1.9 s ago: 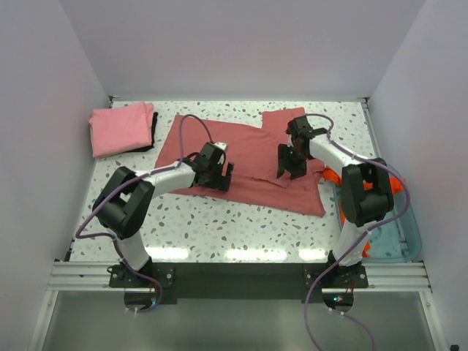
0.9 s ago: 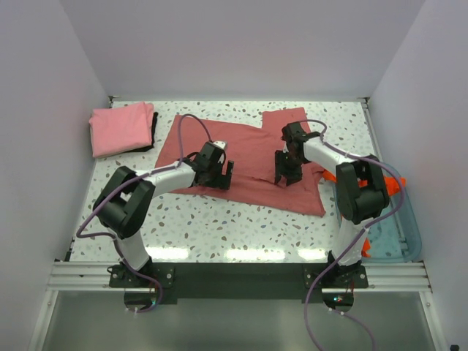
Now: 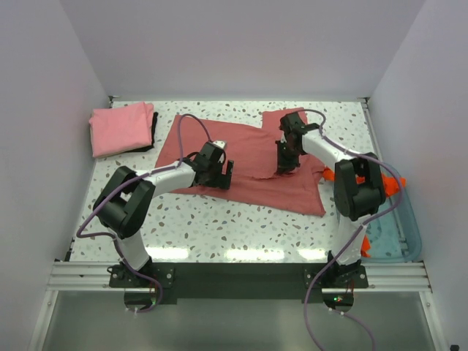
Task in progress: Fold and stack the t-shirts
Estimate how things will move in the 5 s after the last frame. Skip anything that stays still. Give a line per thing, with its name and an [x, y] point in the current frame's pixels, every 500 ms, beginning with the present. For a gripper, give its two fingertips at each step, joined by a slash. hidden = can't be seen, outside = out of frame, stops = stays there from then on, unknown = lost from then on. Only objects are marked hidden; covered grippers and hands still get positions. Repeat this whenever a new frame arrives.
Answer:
dusty red t-shirt: [245, 162] [245, 162] [245, 162] [245, 162] [245, 162] [245, 162] [244, 165] [243, 168] [243, 169] [242, 171] [240, 185]
robot's left gripper: [208, 182]/[229, 186] [208, 183]/[228, 186] [208, 183]/[228, 186] [203, 184]/[225, 187] [178, 179]/[201, 177] [169, 178]/[192, 176] [167, 186]/[190, 181] [166, 182]/[189, 175] [174, 178]/[196, 173] [171, 185]/[193, 179] [167, 200]/[189, 193]
robot's right gripper: [278, 173]/[279, 173] [272, 163]/[273, 163] [267, 159]/[269, 159] [257, 151]/[272, 151] [267, 171]/[287, 172] [277, 190]/[296, 194] [279, 189]/[298, 194] [284, 186]/[304, 191] [280, 177]/[298, 181] [280, 185]/[299, 189] [280, 206]/[299, 209]

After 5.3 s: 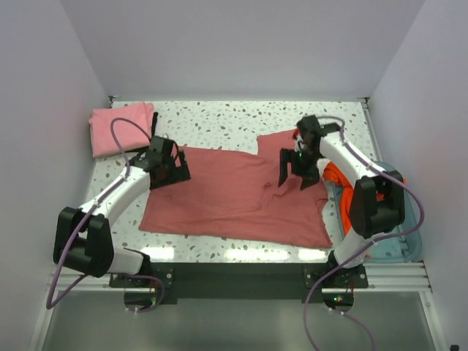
robot's left gripper: [163, 184]/[187, 177] [166, 147]/[189, 142] [166, 149]/[188, 144] [165, 152]/[188, 147] [165, 154]/[188, 150] [162, 144]/[184, 139] [160, 147]/[177, 142] [163, 146]/[174, 143] [167, 144]/[168, 144] [168, 146]/[168, 146] [163, 146]/[163, 146]
robot's right gripper: [280, 185]/[300, 189] [281, 126]/[299, 130] [287, 118]/[302, 122] [289, 125]/[304, 128] [291, 129]/[301, 130] [297, 133]/[297, 133] [296, 138]/[297, 138] [294, 140]/[295, 140] [293, 141]/[293, 141] [299, 138]/[299, 138] [306, 159]/[306, 159]

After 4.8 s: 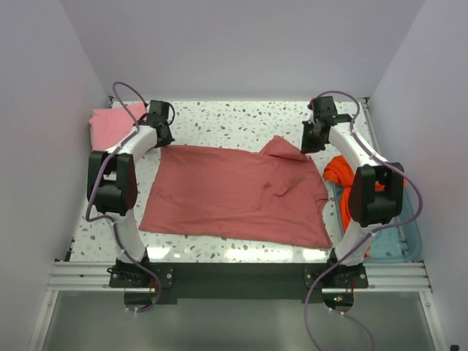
dusty red t-shirt: [239, 193] [237, 202] [235, 207] [234, 209] stops
robot's left gripper: [164, 143]/[164, 143] [159, 158]/[159, 158] [149, 167]/[149, 167] [145, 178]/[145, 178] [141, 188]/[143, 187] [132, 187]/[156, 176] [163, 183]/[185, 175] [166, 187]/[188, 180] stops
robot's right gripper: [303, 152]/[303, 152] [309, 174]/[309, 174] [312, 195]/[312, 195] [315, 200]/[315, 200] [314, 207]/[314, 207] [303, 194]/[317, 195] [275, 185]/[286, 186] [273, 191]/[282, 191] [275, 194]/[275, 194] [271, 204]/[271, 204] [265, 218]/[265, 218]

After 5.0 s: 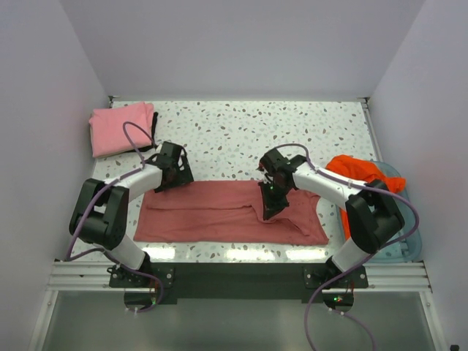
dusty red t-shirt: [233, 211] [233, 211] [231, 211] [232, 206] [232, 194] [236, 187] [237, 186] [239, 186] [242, 182] [248, 178] [248, 174]
robot's left gripper: [165, 188]/[188, 181] [165, 188]/[188, 181] [164, 186]/[186, 180] [163, 186]/[185, 180] [165, 193]/[188, 187] [168, 194]/[191, 191] [183, 202]/[204, 204] [192, 209]/[213, 213] [210, 217]/[230, 220] [242, 222]/[262, 226] [239, 212]/[261, 217]
robot's right gripper: [265, 218]/[265, 218] [257, 227]/[267, 226] [270, 211]/[282, 211] [277, 207]/[291, 208] [272, 159]/[287, 161] [269, 143]/[288, 146] [259, 159]/[279, 162] [260, 164]/[279, 167] [256, 148]/[275, 151] [248, 131]/[266, 137] [243, 126]/[261, 131]

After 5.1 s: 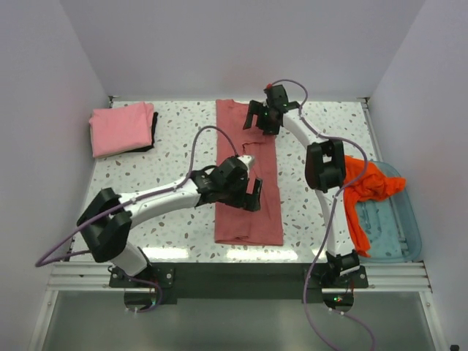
robot's left gripper: [237, 202]/[259, 208] [205, 221]/[228, 225] [199, 232]/[218, 233] [196, 227]/[215, 227] [200, 227]/[218, 227] [205, 231]/[219, 231] [207, 234]/[220, 234] [212, 235]/[219, 235] [215, 236]/[220, 236] [215, 240]/[215, 240] [216, 248]/[216, 248]
robot's right gripper: [244, 128]/[263, 132] [255, 162]/[277, 162] [272, 225]/[290, 227] [278, 231]/[294, 233] [277, 233]/[291, 234] [275, 238]/[287, 240] [273, 242]/[284, 243] [270, 242]/[278, 242] [269, 241]/[277, 241] [274, 242]/[275, 242] [277, 250]/[278, 250]

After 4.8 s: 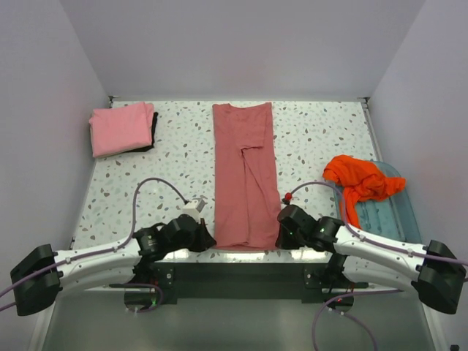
dusty red t-shirt: [246, 177] [246, 190] [246, 187] [246, 174] [246, 168] [246, 164] stops
robot's left gripper: [215, 242]/[215, 242] [217, 258]/[217, 258] [221, 241]/[221, 241] [217, 214]/[217, 214] [218, 187]/[218, 187] [220, 172]/[220, 172] [210, 156]/[225, 154] [217, 179]/[236, 182] [215, 193]/[235, 194] [212, 200]/[229, 201] [221, 204]/[221, 204]
robot's right gripper: [277, 245]/[278, 245] [276, 264]/[277, 264] [274, 247]/[274, 246] [276, 210]/[277, 210] [272, 186]/[273, 186] [270, 173]/[270, 173] [271, 160]/[287, 163] [268, 165]/[287, 168] [273, 191]/[291, 194] [276, 198]/[287, 200] [278, 203]/[279, 203]

